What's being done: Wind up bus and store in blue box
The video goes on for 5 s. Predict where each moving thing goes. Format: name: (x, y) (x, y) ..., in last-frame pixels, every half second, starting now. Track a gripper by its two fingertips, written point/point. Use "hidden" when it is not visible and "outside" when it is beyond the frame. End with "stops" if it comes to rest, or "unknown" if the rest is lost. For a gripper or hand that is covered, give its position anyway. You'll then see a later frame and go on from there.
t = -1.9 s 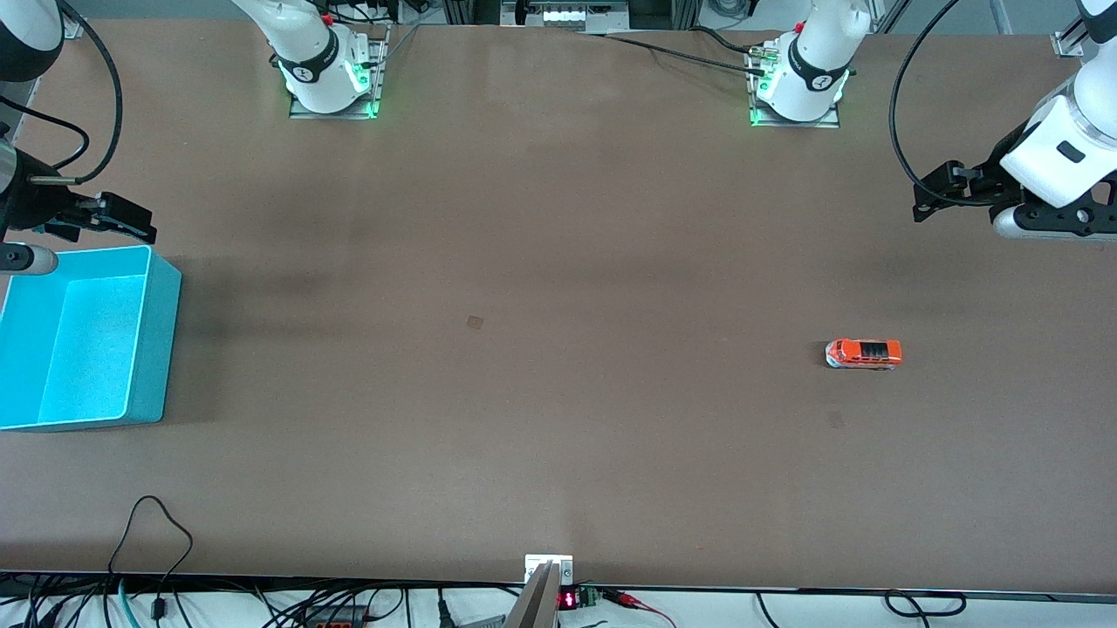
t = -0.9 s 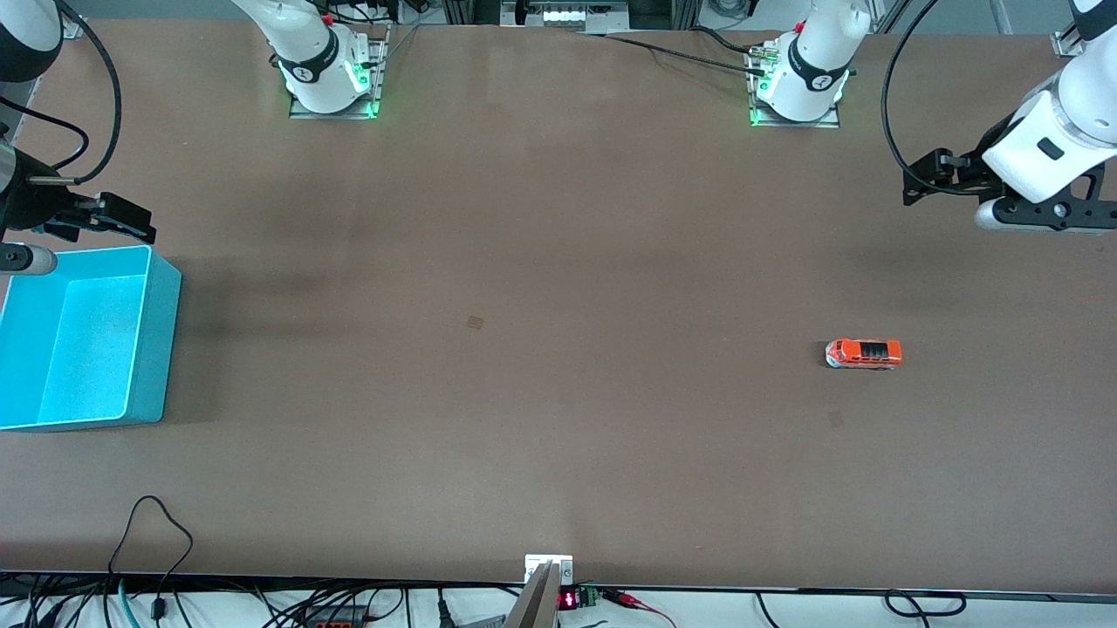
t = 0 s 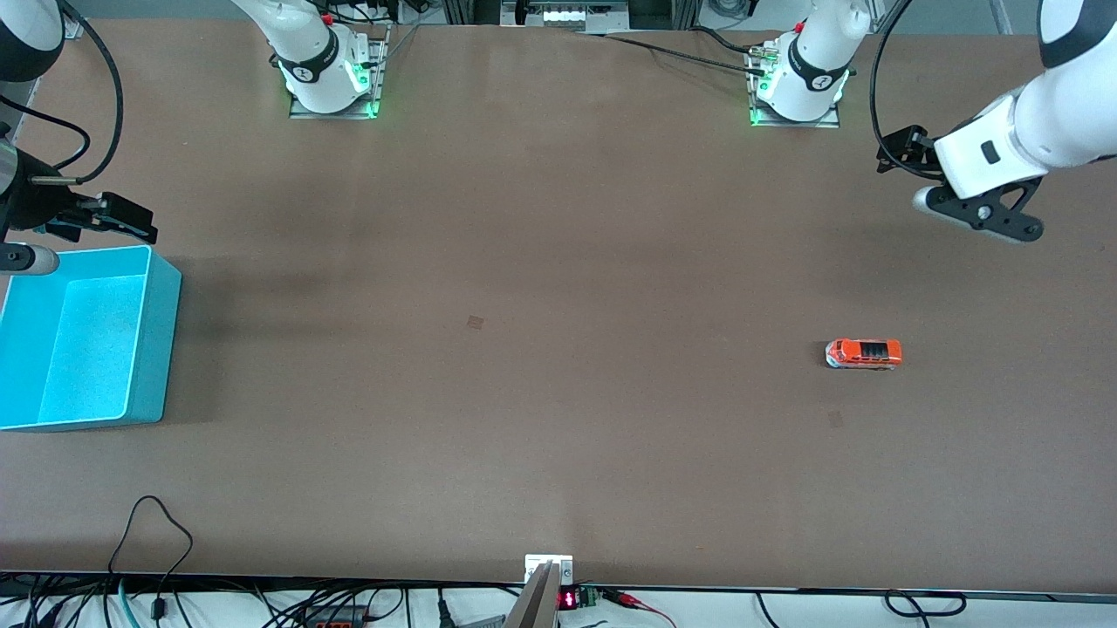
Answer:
orange toy bus: (864, 354) (864, 354) (864, 354) (864, 354) (864, 354) (864, 354) (866, 354) (867, 354) (913, 354) (935, 354) (910, 353)
robot's left gripper: (884, 167)/(945, 188) (902, 214)/(946, 259) (907, 288)/(930, 340) (895, 317)/(907, 366) (876, 322)/(885, 369) (869, 330)/(874, 373) (865, 341)/(868, 365) (868, 341)/(871, 365) (917, 339)/(923, 363) (937, 339)/(942, 363) (927, 333)/(934, 372)

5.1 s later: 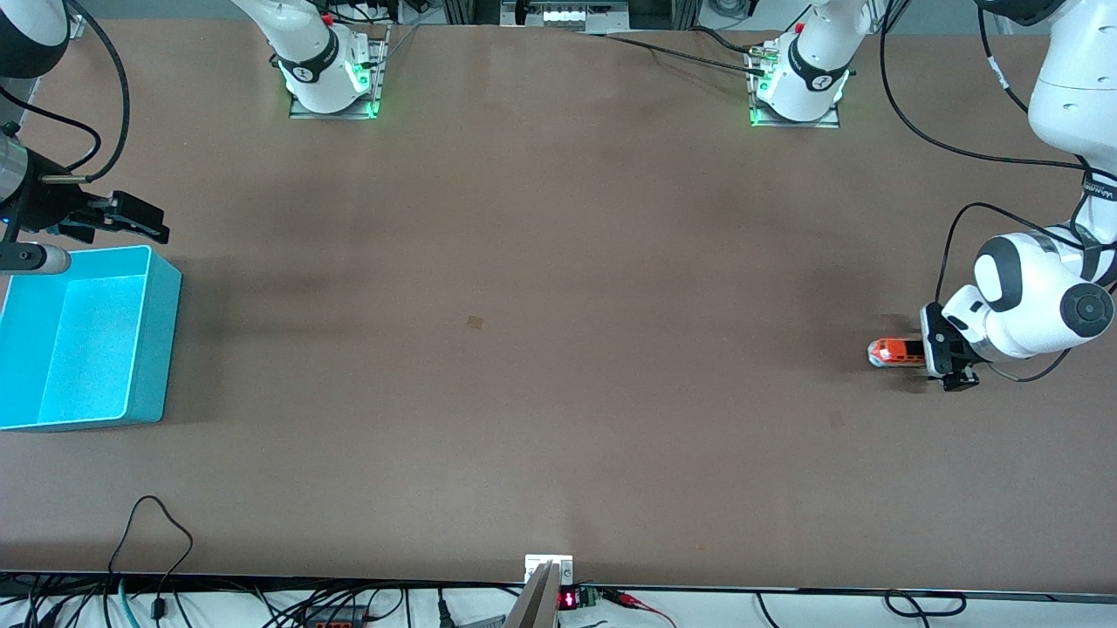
orange toy bus: (906, 352) (815, 352) (675, 352) (521, 351) (384, 351) (310, 351) (286, 351) stops
robot's left gripper: (928, 332)/(935, 375) (929, 337)/(936, 382) (935, 315)/(949, 362) (955, 287)/(983, 336) (984, 231)/(1044, 268) (948, 215)/(1020, 230) (957, 240)/(1025, 239) (954, 217)/(1022, 216) (940, 215)/(1010, 215) (943, 206)/(1013, 207) (941, 206)/(1011, 206)
robot's right gripper: (95, 237)/(163, 237) (94, 237)/(163, 237) (94, 237)/(163, 237) (91, 236)/(159, 237) (89, 236)/(156, 238) (95, 241)/(162, 242) (127, 257)/(190, 258) (167, 293)/(220, 272) (214, 319)/(248, 278) (247, 340)/(266, 294) (258, 364)/(275, 319)

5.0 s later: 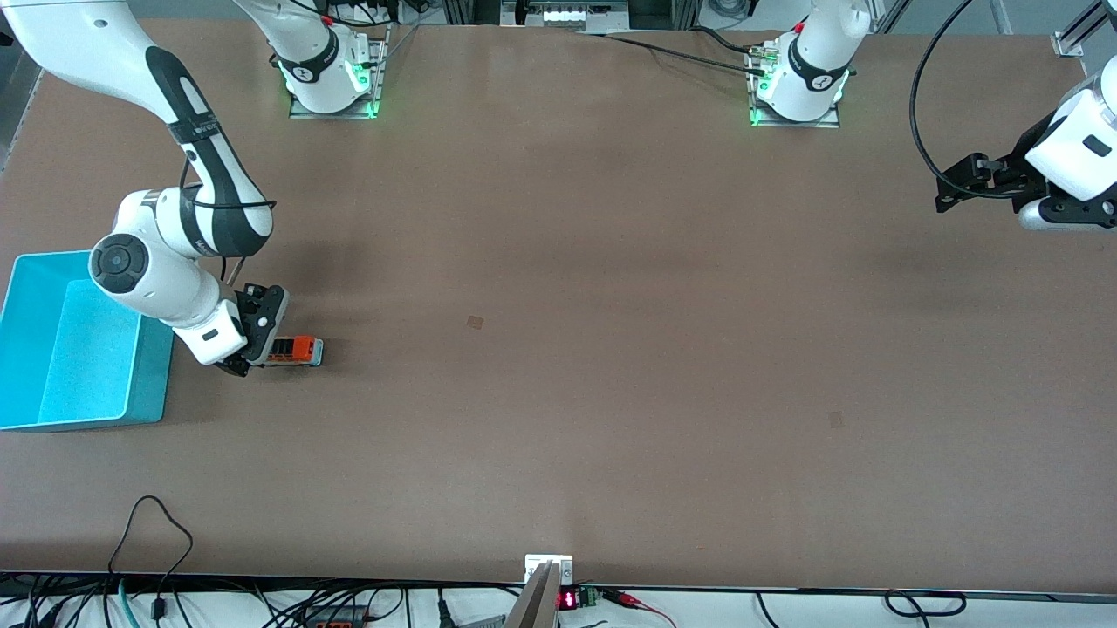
orange toy bus: (286, 351) (286, 351) (286, 351) (246, 343) (206, 336) (162, 324) (111, 305) (88, 302) (98, 311) stops
robot's left gripper: (941, 206)/(1011, 206) (935, 205)/(1006, 206) (934, 204)/(1004, 205) (933, 203)/(1003, 205) (933, 203)/(1003, 205) (932, 203)/(1002, 205) (920, 202)/(991, 205) stops
robot's right gripper: (258, 364)/(275, 319) (271, 370)/(288, 326) (280, 368)/(293, 333) (278, 365)/(291, 341) (223, 356)/(250, 338) (117, 316)/(150, 311) (75, 292)/(104, 292) (74, 308)/(101, 308) (84, 318)/(112, 318) (48, 324)/(97, 324) outside/(44, 291)

